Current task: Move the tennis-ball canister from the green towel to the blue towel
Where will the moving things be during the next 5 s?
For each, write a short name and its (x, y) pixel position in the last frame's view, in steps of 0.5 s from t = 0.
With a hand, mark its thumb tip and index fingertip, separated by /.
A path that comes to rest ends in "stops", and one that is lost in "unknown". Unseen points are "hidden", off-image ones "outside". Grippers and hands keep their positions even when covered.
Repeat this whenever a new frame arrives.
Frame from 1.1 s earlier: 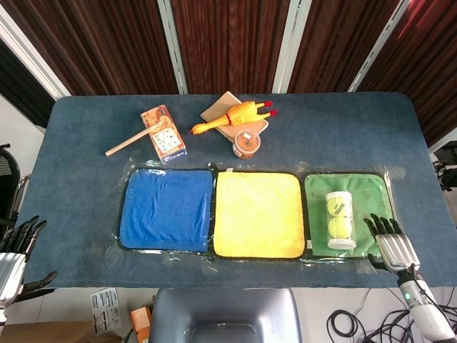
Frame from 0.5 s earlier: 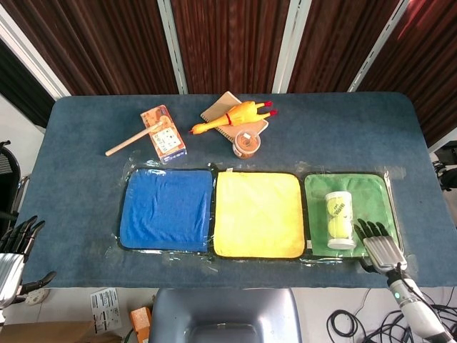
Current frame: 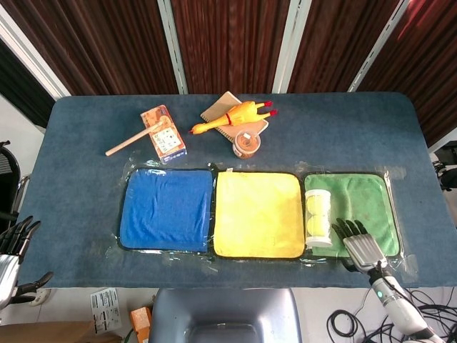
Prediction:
clear tennis-ball canister: (318, 218) (303, 216) (275, 212) (261, 212) (241, 209) (223, 207) (201, 205) (191, 204) (182, 204) (178, 203) (178, 203)
left robot hand: (53, 272)/(40, 221) (51, 274)/(39, 222) (50, 274)/(36, 223) (49, 274)/(34, 223) (47, 274)/(31, 223) stops
right robot hand: (343, 260)/(332, 224) (327, 250)/(316, 217) (303, 244)/(291, 212) (286, 236)/(274, 205) (267, 235)/(253, 204) (251, 232)/(238, 202) (234, 232)/(221, 201) (222, 232)/(210, 201) (212, 233)/(199, 202) (212, 232)/(198, 202) (255, 230)/(242, 198)

